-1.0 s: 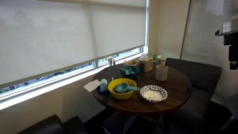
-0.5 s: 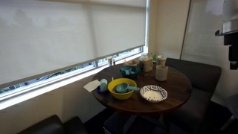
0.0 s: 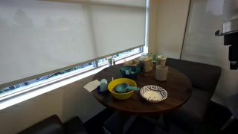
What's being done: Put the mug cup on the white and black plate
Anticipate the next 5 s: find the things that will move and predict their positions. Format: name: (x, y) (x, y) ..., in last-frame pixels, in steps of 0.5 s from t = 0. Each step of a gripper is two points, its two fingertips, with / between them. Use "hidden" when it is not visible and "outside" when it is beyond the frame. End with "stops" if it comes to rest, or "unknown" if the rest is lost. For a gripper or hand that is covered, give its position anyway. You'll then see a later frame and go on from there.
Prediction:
beige mug: (161, 73) (161, 73) (161, 73) (161, 73) (161, 73) (161, 73) (161, 72) (162, 65) (167, 49) (167, 48) (162, 49)
gripper: (236, 68)/(233, 70) (213, 60)/(205, 59) (187, 56)/(178, 56) (177, 63)/(167, 63) (176, 67)/(165, 67) (173, 69)/(165, 69) (168, 67)/(167, 67) (169, 64)/(168, 64) (177, 43)/(177, 43) (177, 44)/(176, 44) (167, 43)/(167, 43)

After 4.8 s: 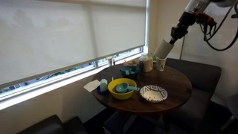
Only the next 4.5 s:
beige mug: (164, 49) (159, 50) (155, 59) (155, 73) (157, 80) (157, 81) (155, 82) (153, 84) (151, 85) (151, 87)
gripper: (172, 44)/(171, 44) (164, 43)/(163, 43) (162, 46)/(161, 46) (157, 65)/(157, 65) (160, 70)/(159, 70) (160, 71)/(160, 71) (160, 72)/(159, 72) (158, 74)/(157, 74) (156, 75)/(155, 75) (155, 76)/(154, 76)

